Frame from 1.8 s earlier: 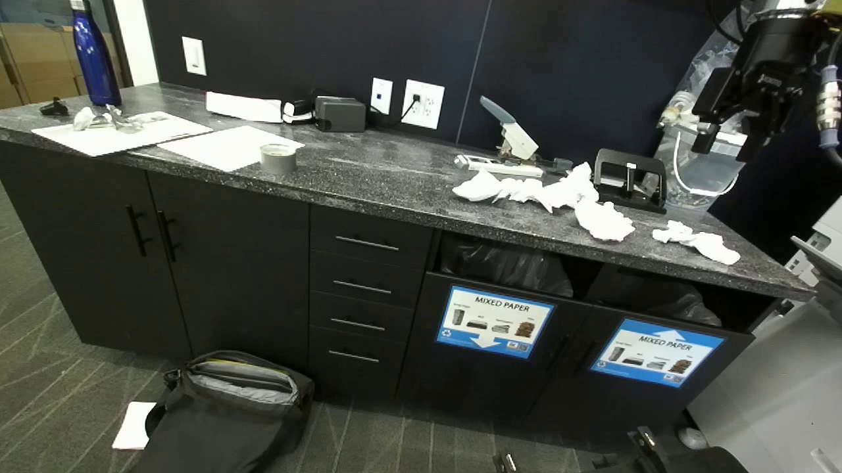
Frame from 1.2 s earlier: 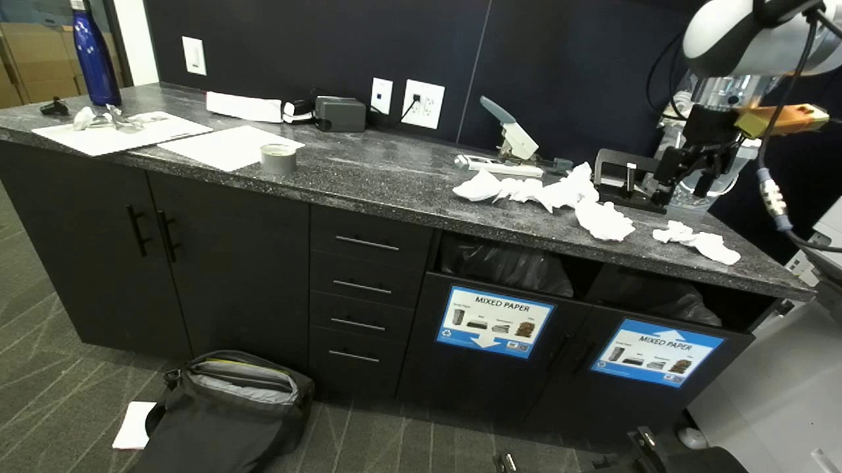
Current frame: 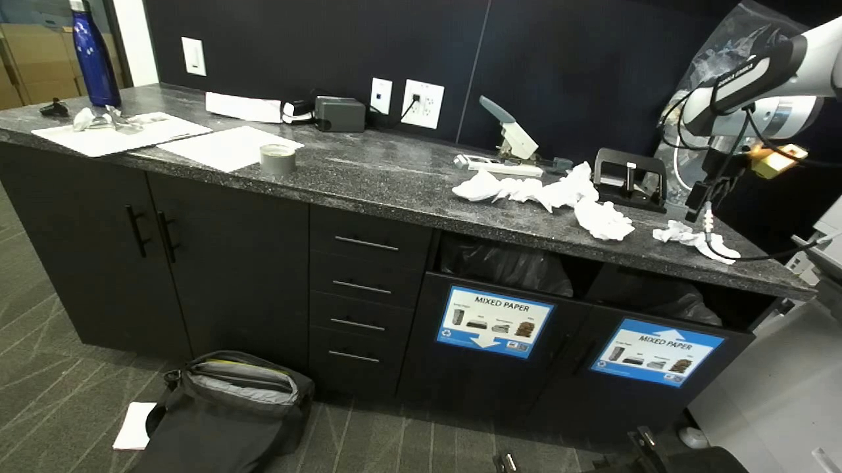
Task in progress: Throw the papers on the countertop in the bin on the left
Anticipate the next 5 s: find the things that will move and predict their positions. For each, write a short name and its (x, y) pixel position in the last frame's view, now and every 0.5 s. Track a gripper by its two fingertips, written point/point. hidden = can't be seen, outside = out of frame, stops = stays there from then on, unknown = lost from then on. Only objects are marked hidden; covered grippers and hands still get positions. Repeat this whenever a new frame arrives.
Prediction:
long crumpled white paper: (696, 242) (696, 242) (695, 242) (691, 242) (687, 243) (682, 239) (675, 229) (667, 221) (657, 212) (697, 203) (748, 211)
gripper: (712, 208)/(693, 220) (705, 221)/(691, 231) (695, 229)/(682, 238) (681, 229)/(674, 235) (676, 233)/(673, 235) (670, 232)/(667, 233) (670, 220)/(665, 221) (671, 215)/(664, 217) (666, 211)/(659, 212) (722, 203)/(713, 205) (793, 195)/(781, 198)

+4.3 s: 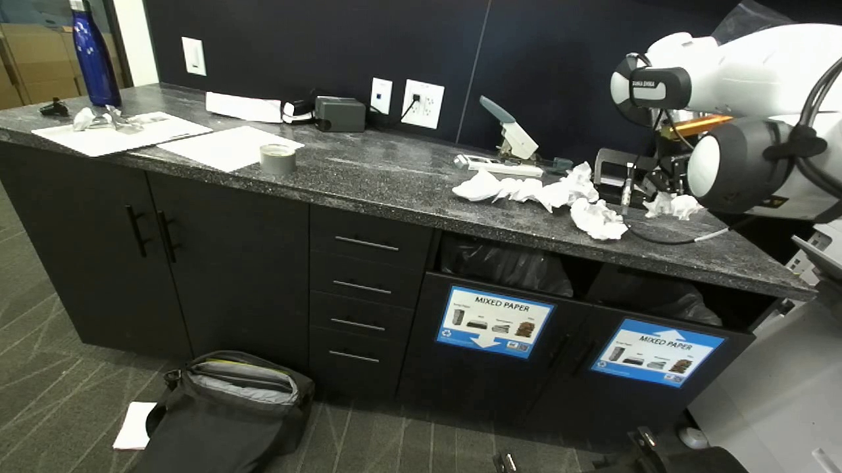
long crumpled white paper: (672, 205) (745, 200) (744, 238) (711, 270) (682, 290) (666, 317) (651, 345) (602, 328) (557, 306) (537, 298) (531, 301)
gripper: (691, 206)/(684, 207) (787, 190)/(776, 193) (772, 241)/(761, 243) (725, 292)/(714, 291) (695, 311)/(684, 310) (680, 322)/(670, 321) (652, 347)/(645, 346) (601, 320)/(595, 320) (561, 298)/(554, 296) (550, 281)/(544, 279) (541, 284)/(535, 282)

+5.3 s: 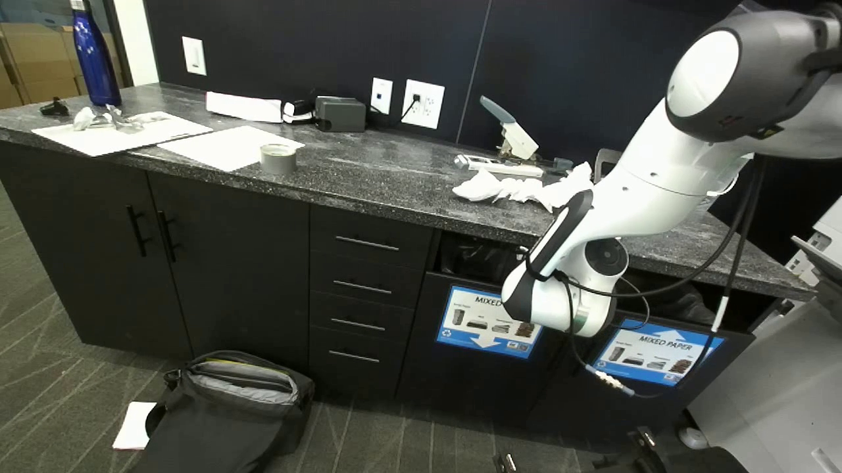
gripper: (538, 270)/(532, 268) (540, 269)/(535, 266) (535, 271)/(531, 269) (542, 270)/(522, 263) (549, 283)/(517, 277) (581, 268)/(545, 267) (616, 206)/(575, 207) (629, 196)/(587, 194) (626, 222)/(590, 215) (615, 226)/(581, 221) (604, 224)/(589, 222)

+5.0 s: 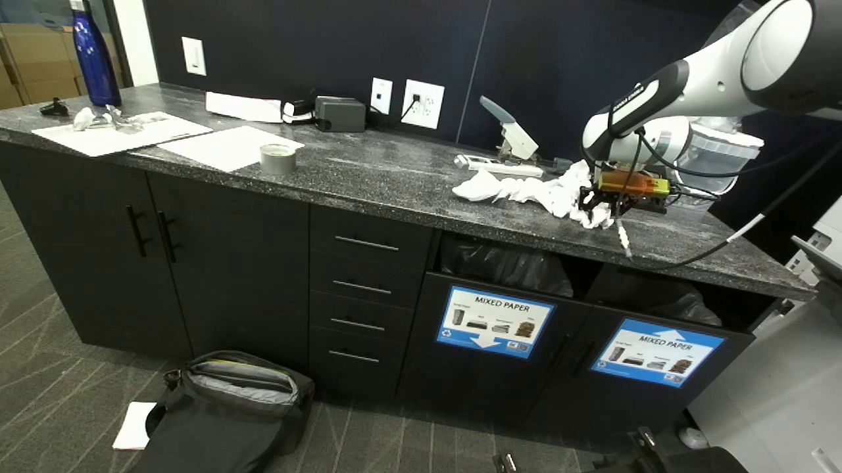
crumpled white paper ball: (591, 214) (607, 225) (598, 243) (577, 297) (564, 323) hidden hidden hidden hidden hidden hidden
gripper: (604, 224)/(589, 222) (610, 235)/(604, 235) (606, 246)/(599, 246) (587, 315)/(581, 315) (570, 333)/(564, 333) (541, 315)/(535, 315) (528, 287)/(522, 286) (529, 280)/(524, 279) (529, 280)/(517, 277) (541, 283)/(511, 276) (565, 284)/(530, 280)

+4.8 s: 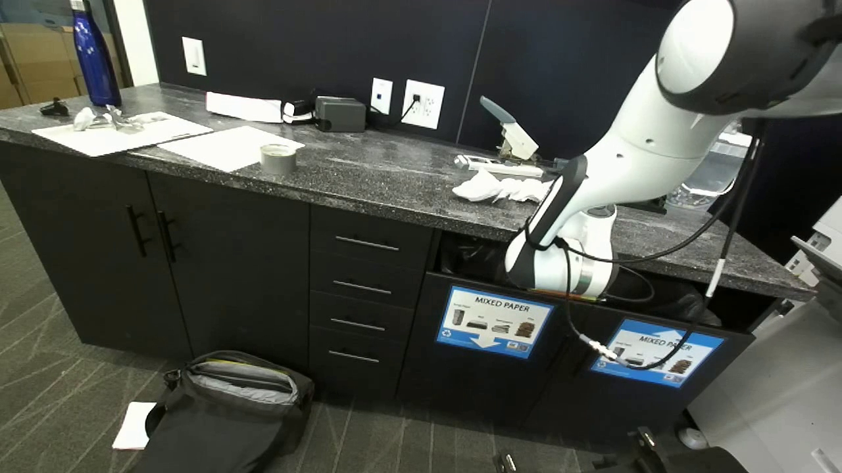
small crumpled white paper: hidden hidden (572, 197) (572, 197) (572, 200) (570, 201) (567, 201) (568, 208) (564, 218) (562, 251) (556, 275)
gripper: (551, 283)/(518, 278) (581, 280)/(543, 278) (597, 210)/(558, 208) (595, 198)/(560, 195) (593, 204)/(560, 201) (578, 208)/(559, 206) (568, 210)/(564, 210) (572, 219)/(567, 219) (567, 227)/(562, 227) (566, 249)/(562, 249) (566, 308)/(562, 307)

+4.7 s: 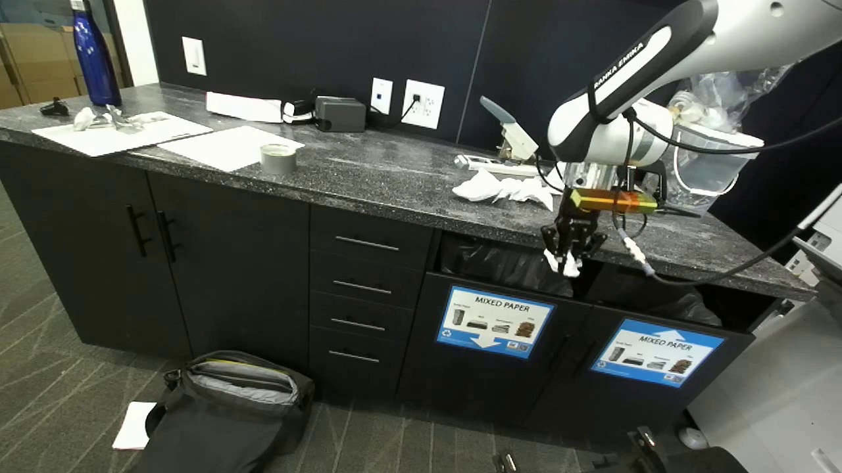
small crumpled white paper: (562, 261) (553, 282) (544, 302) hidden hidden hidden hidden hidden hidden hidden hidden
gripper: (567, 272)/(562, 272) (563, 315)/(558, 314) (548, 323)/(544, 322) (530, 299)/(526, 298) (526, 281)/(522, 280) (532, 277)/(519, 274) (549, 286)/(519, 279) (561, 282)/(527, 278) (583, 241)/(545, 239) (595, 198)/(557, 190) (589, 191)/(559, 176)

